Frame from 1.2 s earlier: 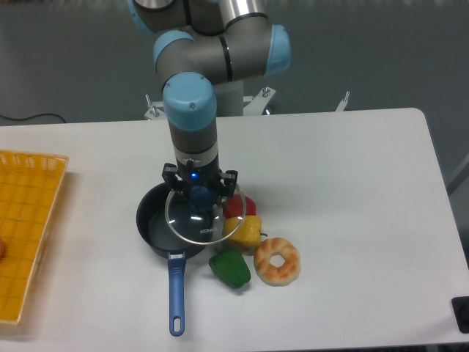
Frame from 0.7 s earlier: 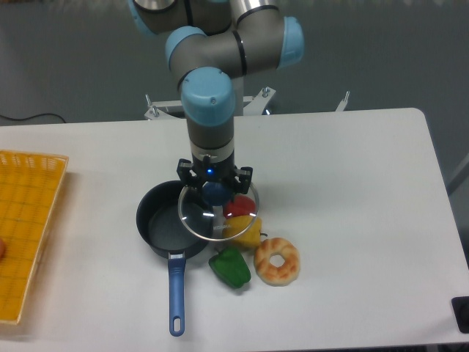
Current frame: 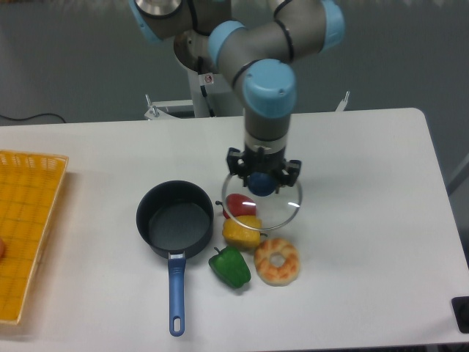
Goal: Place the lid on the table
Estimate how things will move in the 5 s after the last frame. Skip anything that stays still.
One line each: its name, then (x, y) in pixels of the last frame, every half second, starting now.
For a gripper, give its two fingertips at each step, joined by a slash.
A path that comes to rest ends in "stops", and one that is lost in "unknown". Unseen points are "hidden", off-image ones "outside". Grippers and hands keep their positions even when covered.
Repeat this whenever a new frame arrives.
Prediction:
glass lid with blue knob: (262, 199) (293, 193) (313, 193) (334, 193) (342, 199) (344, 205) (343, 209) (341, 211) (339, 210) (337, 210) (335, 210)
gripper: (272, 190)/(249, 185) (306, 184)/(283, 178) (325, 187)/(303, 180) (346, 188)/(325, 179) (355, 196)/(334, 187) (355, 202)/(335, 193) (355, 206)/(334, 197) (354, 207)/(332, 198) (350, 207)/(329, 198) stops

